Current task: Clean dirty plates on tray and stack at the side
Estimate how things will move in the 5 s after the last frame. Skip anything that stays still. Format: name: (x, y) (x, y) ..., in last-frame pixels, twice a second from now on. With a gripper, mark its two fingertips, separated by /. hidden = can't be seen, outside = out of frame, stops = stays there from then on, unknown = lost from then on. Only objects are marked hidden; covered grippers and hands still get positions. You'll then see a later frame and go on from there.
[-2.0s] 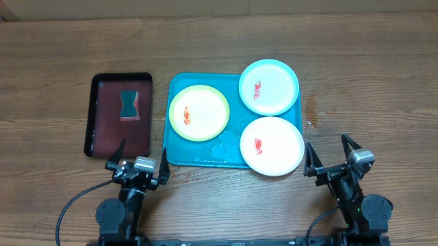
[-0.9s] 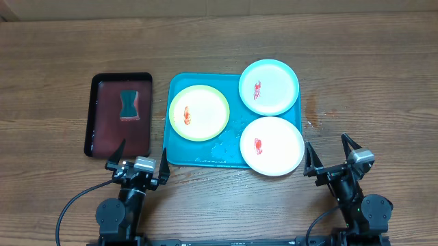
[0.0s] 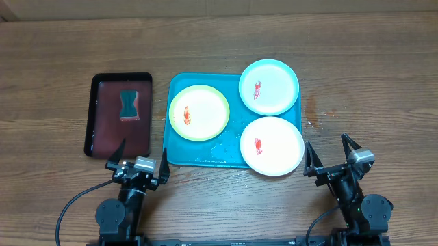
robot's left gripper: (127, 139)/(164, 148) (132, 142)/(169, 151) (124, 138)/(163, 145) (124, 114)/(162, 114) (128, 106)/(164, 103) (115, 105)/(152, 97) (106, 107)/(144, 98) (104, 106)/(143, 97) (113, 104)/(146, 97) (115, 99)/(144, 93) (123, 102)/(143, 100)
robot's right gripper: (306, 144)/(341, 135) (306, 144)/(340, 136) (307, 142)/(342, 131) (313, 119)/(350, 113) (307, 86)/(341, 89) (261, 84)/(282, 89) (233, 101)/(245, 102) (230, 111)/(237, 111) (226, 115)/(229, 115) stops

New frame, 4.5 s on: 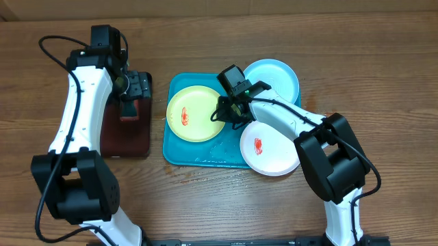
green and pink sponge: (129, 105) (129, 105) (129, 105) (129, 105) (131, 95) (150, 96) (175, 110) (184, 113) (193, 117) (186, 116) (189, 104)
robot's left gripper: (115, 99)/(144, 93) (123, 102)/(143, 100) (126, 103)/(137, 101) (131, 103)/(131, 103) (125, 81)/(125, 81) (170, 88)/(170, 88) (181, 108)/(181, 108) (186, 109)/(186, 109) (200, 112)/(200, 112) (185, 105)/(185, 105) (190, 102)/(190, 102)

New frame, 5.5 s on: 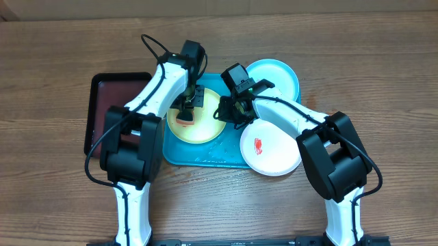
yellow-green plate: (196, 115) (196, 115) (197, 114) (197, 114) (197, 115) (196, 116) (195, 119) (196, 123) (196, 121) (198, 122) (200, 124)
green and pink sponge: (186, 111) (186, 114) (189, 119) (190, 117) (185, 118) (197, 119) (183, 114) (182, 128) (196, 123) (181, 104) (166, 86)
robot's left gripper: (188, 107)/(188, 107) (187, 110)/(187, 110) (191, 114)/(191, 114) (193, 110)/(193, 110) (185, 117)/(185, 117) (204, 113)/(204, 113) (177, 108)/(177, 108) (179, 128)/(179, 128) (204, 116)/(204, 116) (184, 109)/(184, 109) (166, 76)/(166, 76)
robot's right gripper: (229, 117)/(229, 117) (229, 117)/(229, 117) (229, 117)/(229, 117) (229, 117)/(229, 117) (229, 117)/(229, 117) (227, 121)/(227, 121) (227, 122)/(227, 122) (227, 122)/(227, 122) (227, 122)/(227, 122) (227, 122)/(227, 122) (232, 127)/(232, 127)

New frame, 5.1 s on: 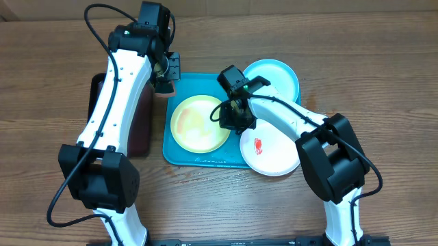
yellow-green plate: (201, 124) (215, 115) (218, 103) (216, 90) (215, 85) (221, 92) (265, 83) (307, 78) (321, 92) (333, 103) (334, 103)
robot's right gripper: (233, 127)/(233, 127) (247, 112)/(247, 112) (252, 98)/(252, 98) (240, 92)/(240, 92) (241, 91)/(241, 91) (256, 98)/(256, 98) (287, 89)/(287, 89) (359, 101)/(359, 101) (357, 118)/(364, 125) (335, 101)/(346, 108) (303, 108)/(313, 109)

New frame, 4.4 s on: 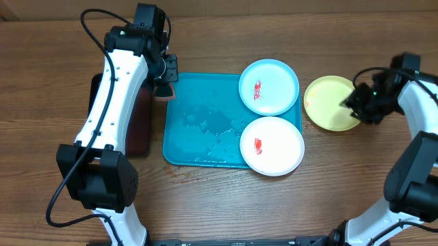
white plate: (272, 146) (272, 146) (272, 146) (272, 144) (272, 140) (272, 139) (271, 139) (271, 139) (271, 137) (256, 135) (221, 128)
light blue plate: (269, 87) (269, 87) (269, 87) (268, 85) (265, 82) (264, 81) (264, 81) (264, 79) (264, 76) stops
robot's right gripper: (340, 103)/(351, 111) (304, 106)/(314, 108) (298, 117)/(305, 118) (301, 119)/(301, 119) (300, 109)/(300, 109) (293, 107)/(300, 109) (301, 123)/(311, 126) (304, 142)/(307, 143) (302, 145)/(303, 145) (297, 145)/(297, 145) (243, 127)/(243, 127)

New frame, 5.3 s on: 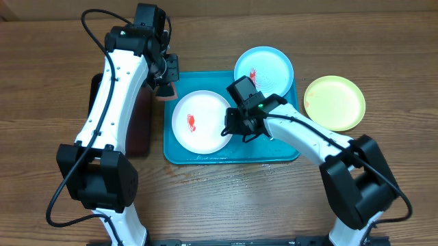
green and pink sponge: (166, 86) (172, 92) (180, 99) (188, 108) (190, 112) (192, 116) (190, 117) (188, 119) (194, 122) (190, 118) (189, 120)
robot's left gripper: (166, 80)/(167, 80) (173, 82)/(174, 82) (177, 93)/(178, 93) (190, 108)/(190, 108) (188, 111)/(189, 111) (190, 115)/(190, 115) (191, 112)/(191, 112) (189, 115)/(189, 115) (195, 120)/(196, 120) (190, 112)/(190, 112) (200, 123)/(201, 123)

